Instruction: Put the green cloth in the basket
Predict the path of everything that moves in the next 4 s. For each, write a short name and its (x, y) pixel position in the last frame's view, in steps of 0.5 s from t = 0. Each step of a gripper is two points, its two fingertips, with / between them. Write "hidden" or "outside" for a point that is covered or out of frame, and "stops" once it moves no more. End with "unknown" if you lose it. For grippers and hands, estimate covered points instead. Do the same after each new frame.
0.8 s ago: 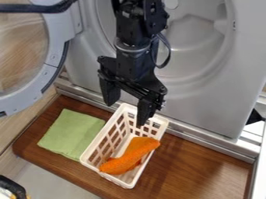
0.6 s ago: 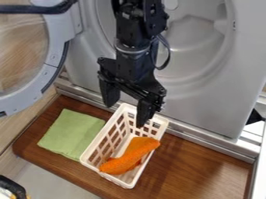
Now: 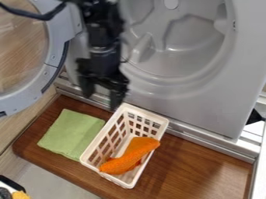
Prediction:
green cloth: (71, 135) (71, 135) (71, 135) (72, 135) (74, 136) (83, 134) (97, 130) (111, 126) (119, 123)
black robot gripper: (88, 98)/(113, 111) (68, 109)/(89, 121) (67, 121)/(87, 132) (66, 131)/(85, 141) (71, 132)/(83, 140) (81, 129)/(91, 135) (94, 122)/(106, 129) (108, 115)/(121, 122) (116, 111)/(130, 118)

